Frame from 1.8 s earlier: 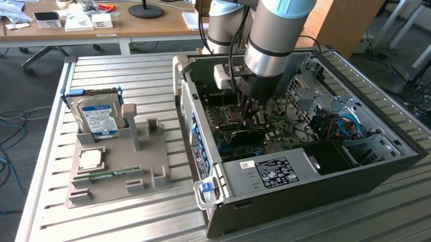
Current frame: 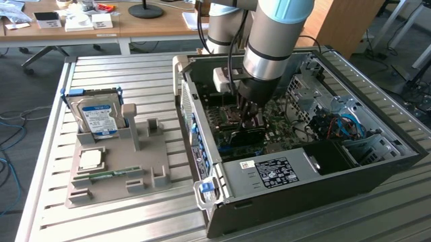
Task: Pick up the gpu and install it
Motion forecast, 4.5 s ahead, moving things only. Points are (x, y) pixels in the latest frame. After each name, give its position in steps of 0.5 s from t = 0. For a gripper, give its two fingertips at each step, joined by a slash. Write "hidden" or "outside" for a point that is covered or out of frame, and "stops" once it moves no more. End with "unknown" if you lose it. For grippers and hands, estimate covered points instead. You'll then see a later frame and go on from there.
gripper: (243, 130)/(243, 130) (243, 130)/(243, 130) (243, 130)/(243, 131) (243, 131)/(243, 131) (243, 131)/(243, 131) (243, 131)/(243, 131) (242, 131)/(243, 131) (243, 129)/(243, 129) (244, 124)/(244, 124) (246, 119)/(246, 119)

